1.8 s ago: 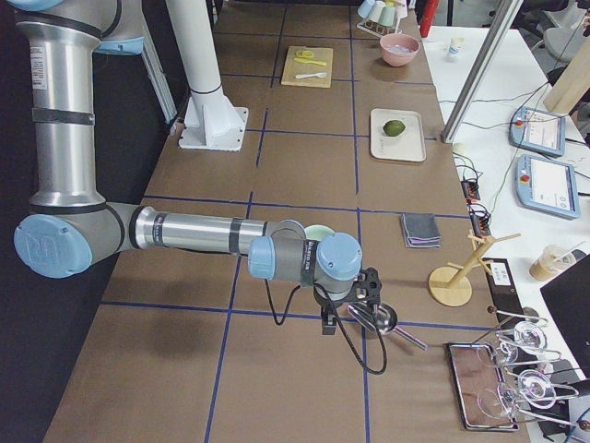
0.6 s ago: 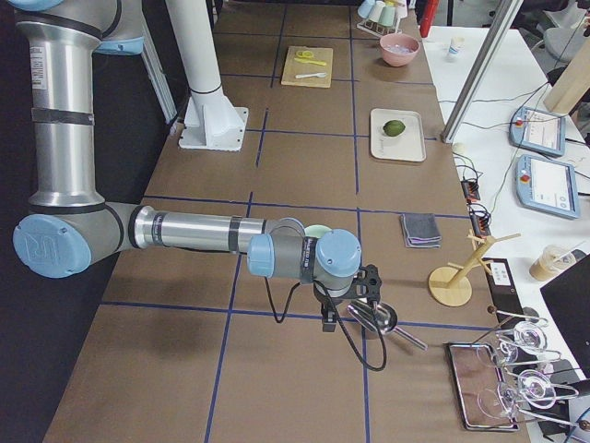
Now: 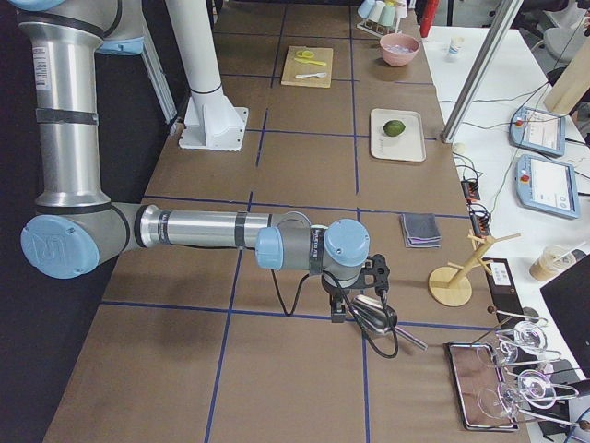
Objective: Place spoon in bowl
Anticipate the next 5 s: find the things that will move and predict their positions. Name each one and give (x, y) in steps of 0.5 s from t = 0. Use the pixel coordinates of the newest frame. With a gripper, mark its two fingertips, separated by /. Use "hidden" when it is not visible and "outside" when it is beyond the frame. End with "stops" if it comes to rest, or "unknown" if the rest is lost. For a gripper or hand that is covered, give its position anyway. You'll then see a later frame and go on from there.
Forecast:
light green bowl: (318, 244) (318, 244) (318, 244) (318, 244) (318, 244) (318, 244) (325, 225) (336, 196) (331, 156) (325, 126) (319, 125)
robot's right gripper: (334, 279)/(336, 313) (342, 259)/(342, 289) (334, 244)/(332, 271) (327, 245)/(324, 271) (322, 250)/(320, 274) (320, 254)/(319, 271) (320, 256)/(320, 257) (333, 215)/(333, 217) (333, 161)/(333, 162) (320, 135)/(320, 136) (314, 136)/(313, 137)

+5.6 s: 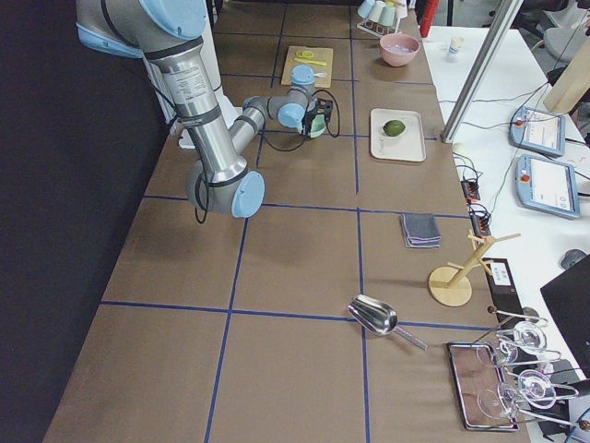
robot's left gripper: outside/(325, 2) outside/(325, 2) outside/(325, 2) outside/(327, 1) (330, 3)/(328, 11) (323, 26)/(323, 35) (315, 50)/(316, 59) (313, 65)/(314, 76) (313, 71)/(313, 81) stops
robot's right gripper: (308, 135)/(308, 136) (305, 134)/(305, 135) (305, 130)/(304, 136) (310, 119)/(307, 136) (322, 123)/(320, 141) (338, 141)/(340, 159) (348, 167)/(354, 187) (352, 192)/(359, 216) (351, 203)/(358, 228) stops

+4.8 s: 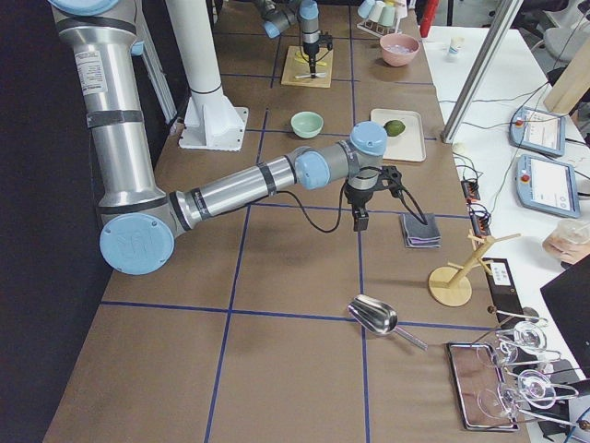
white spoon: (312, 76) (310, 71) (307, 67) (305, 82) (303, 103) (298, 109) (297, 114) (299, 119) stops
robot's left gripper: (312, 74)/(313, 79) (312, 75)/(312, 77) (307, 66)/(307, 68) (309, 86)/(309, 87) (304, 105)/(305, 107) (297, 112)/(298, 113) (297, 112)/(298, 115) (298, 107)/(301, 115) (311, 89)/(314, 98) (324, 52)/(325, 61) (331, 21)/(330, 30)
robot's right gripper: (351, 204)/(357, 229) (350, 205)/(356, 230) (347, 209)/(353, 234) (337, 233)/(345, 261) (334, 241)/(342, 269) (334, 241)/(342, 270) (334, 241)/(342, 269) (334, 241)/(342, 269) (334, 251)/(341, 280) (331, 281)/(337, 313) (337, 280)/(341, 313)

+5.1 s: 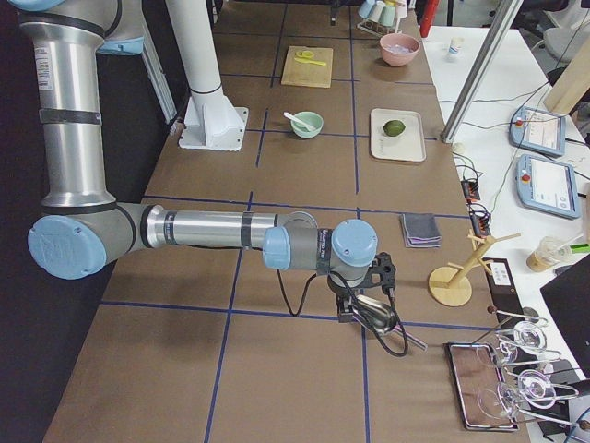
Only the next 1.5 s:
robot's left gripper: (333, 18)/(331, 27) outside/(336, 6) outside outside

